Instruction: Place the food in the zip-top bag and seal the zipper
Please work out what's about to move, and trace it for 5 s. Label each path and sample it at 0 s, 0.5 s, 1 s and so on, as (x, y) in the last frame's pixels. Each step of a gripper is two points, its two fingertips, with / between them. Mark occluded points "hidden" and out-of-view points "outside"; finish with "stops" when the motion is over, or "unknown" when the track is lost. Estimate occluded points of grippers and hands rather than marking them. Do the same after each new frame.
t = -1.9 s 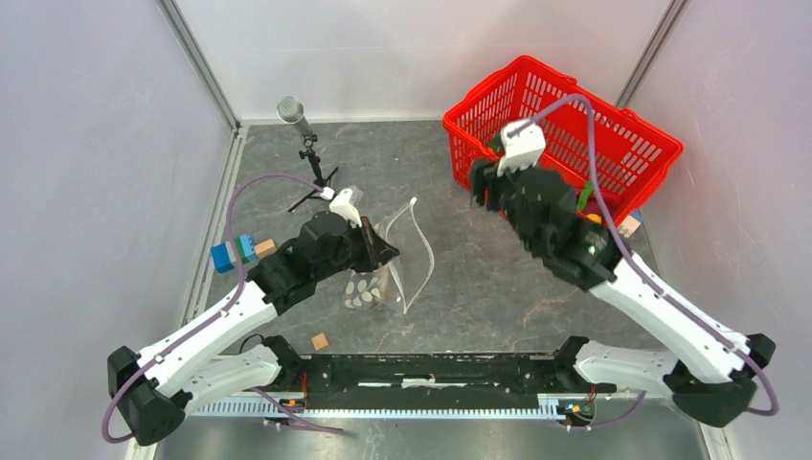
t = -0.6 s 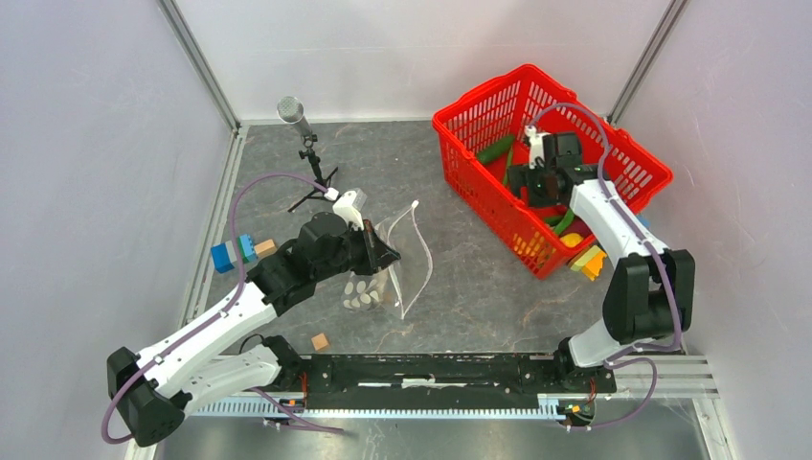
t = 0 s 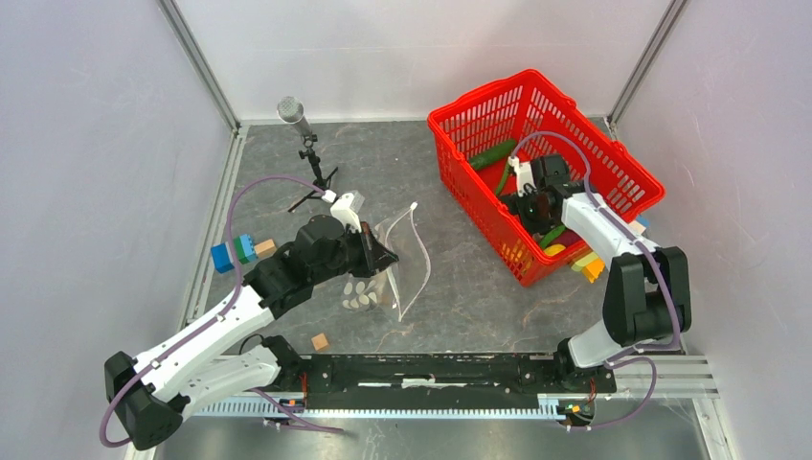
yellow lemon: hidden hidden hidden hidden hidden (531, 189) (532, 175) (530, 212) (514, 211) (506, 211) (504, 213)
white garlic bulb: hidden hidden hidden hidden hidden hidden (560, 164) hidden (535, 207) (528, 211) (520, 213)
robot's right gripper: (506, 237)/(537, 228) (505, 244)/(533, 234) (508, 245)/(537, 234) (510, 251)/(533, 243) (520, 214)/(547, 207) (521, 190)/(550, 183) (522, 182)/(551, 176) (519, 220)/(546, 217) (511, 210)/(544, 204) (521, 197)/(553, 194) (519, 205)/(548, 212)

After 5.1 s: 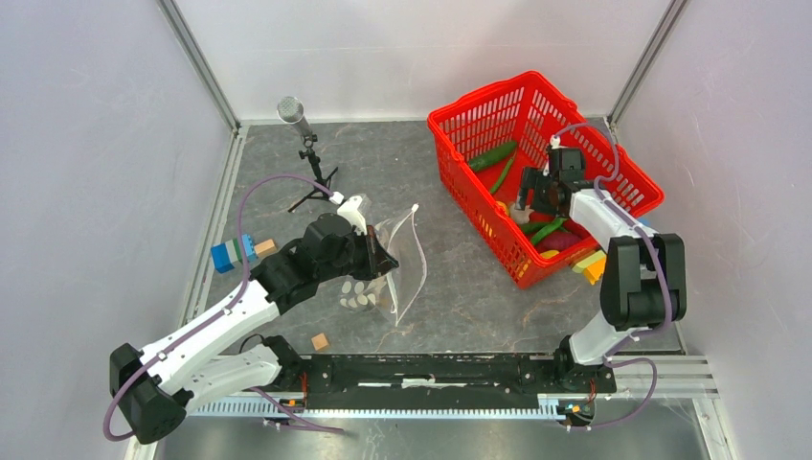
white garlic bulb: (520, 213) (520, 214) (520, 215) (524, 213) (527, 208) (527, 206) (530, 199) (539, 174) (477, 225) (423, 269) (405, 278)
long green chili pepper: (549, 229) (549, 230) (549, 230) (553, 229) (557, 227) (558, 226) (559, 225) (562, 222) stops
robot's right gripper: (520, 205)/(550, 211) (525, 212)/(534, 216) (533, 204)/(533, 204) (528, 192)/(552, 199) (523, 199)/(540, 205) (523, 200)/(536, 204) (528, 201)/(530, 202) (549, 163)/(552, 163) (497, 187)/(499, 186) (415, 261)/(417, 260) (408, 255)/(413, 253)

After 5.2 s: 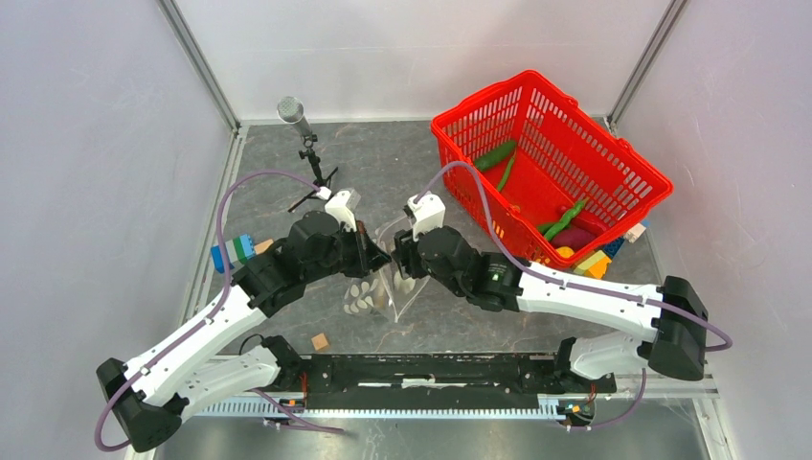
yellow lemon: (510, 213) (510, 213) (510, 213) (510, 213) hidden hidden (528, 169) (463, 213) (403, 253) (402, 251) (389, 278)
white garlic bulb: (402, 278) (385, 276) stops
robot's right gripper: (394, 251)/(412, 243) (414, 230)/(446, 209) (542, 163)/(582, 167) (494, 202)/(524, 200) (490, 217)/(518, 214) (501, 202)/(527, 200) (519, 163)/(549, 159) (448, 211)/(471, 194) (388, 263)/(410, 239) (388, 256)/(415, 232) (394, 249)/(424, 221)

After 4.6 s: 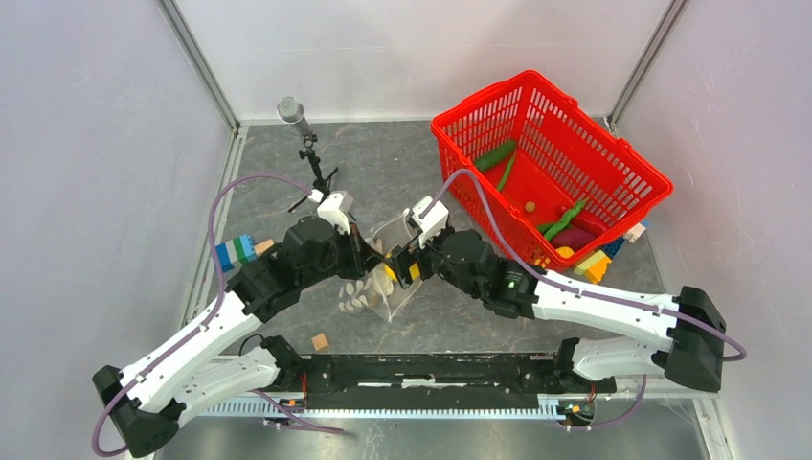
red plastic basket: (547, 174) (547, 174) (547, 174) (547, 174) (547, 174) (547, 174) (537, 177) (531, 184) (529, 194) (523, 189) (509, 199)
yellow lemon: (400, 267) (385, 282) (372, 296) stops
dark green cucumber: (494, 156) (494, 156) (494, 156) (494, 156) (494, 156) (494, 156) (485, 159) (471, 168) (453, 183) (445, 201) (431, 214)
thin green bean: (507, 172) (507, 172) (507, 172) (507, 172) (507, 172) (507, 172) (499, 175) (488, 185) (477, 201) (469, 205) (451, 214)
long green chili pepper: (566, 219) hidden hidden hidden (566, 219) (560, 221) (553, 227) (548, 229) (545, 226) (541, 226) (536, 228)
small dark green pepper: (544, 227) hidden hidden hidden (544, 227) (544, 227) (537, 230) (534, 237) (537, 247) (534, 244) (527, 243)
red chili pepper: hidden hidden hidden hidden hidden hidden hidden hidden (546, 199) (531, 213) (516, 230)
small brown nut: (529, 206) hidden hidden hidden (529, 206) (529, 206) (522, 208) (508, 218) (490, 234) hidden hidden
robot's right gripper: (387, 257)/(416, 231) (411, 233)/(445, 208) (533, 163)/(579, 167) (556, 187)/(592, 197) (554, 208)/(575, 217) (555, 217)/(566, 221) (562, 214)/(563, 214) (556, 207)/(558, 208) (557, 187)/(559, 188) (541, 207)/(543, 207) (530, 209)/(533, 209)

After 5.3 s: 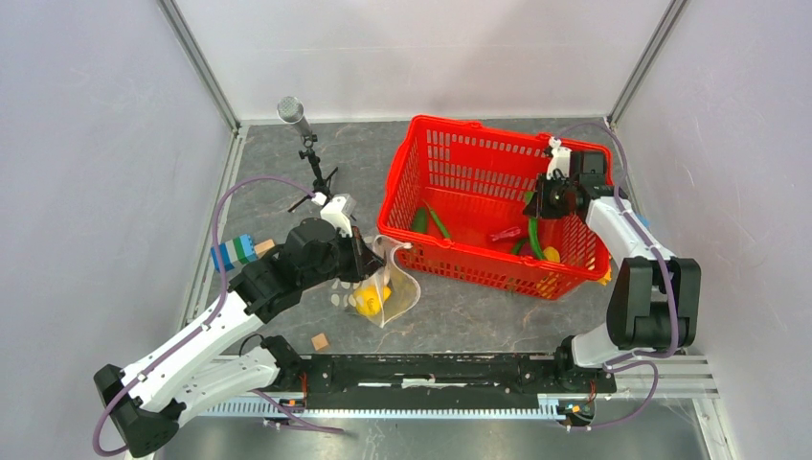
purple sweet potato: (530, 252) (535, 257) (535, 257) (535, 257) (535, 257) (534, 253) (519, 231) (495, 200) (428, 240) (393, 269) (385, 277)
long green chili pepper: (533, 229) (546, 240) (547, 243) (548, 247) (549, 249) (553, 250) (549, 245) (546, 242) hidden (546, 239) (546, 239)
robot's right gripper: (527, 212)/(529, 212) (538, 217)/(542, 217) (531, 216)/(553, 214) (517, 241)/(537, 237) (519, 263)/(539, 258) (518, 248)/(530, 245) (515, 212)/(528, 210) (504, 178)/(515, 173) (423, 229)/(431, 218) (383, 269)/(393, 257) (374, 278)/(390, 255)

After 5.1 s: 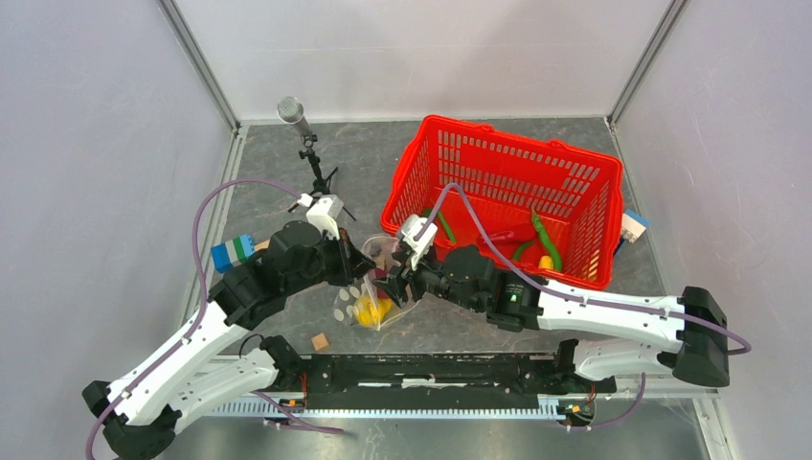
round brown fruit: hidden hidden hidden hidden hidden hidden (448, 221) (456, 205) (460, 186) (419, 229) (400, 261)
robot's right gripper: (374, 278)/(390, 255) (435, 176)/(465, 161) (442, 220)/(462, 201) (435, 248)/(444, 230) (438, 261)/(448, 243) (437, 257)/(446, 243) (444, 246)/(456, 233) (453, 214)/(469, 201) (462, 187)/(481, 172) (420, 232)/(432, 209) (391, 291)/(398, 266)

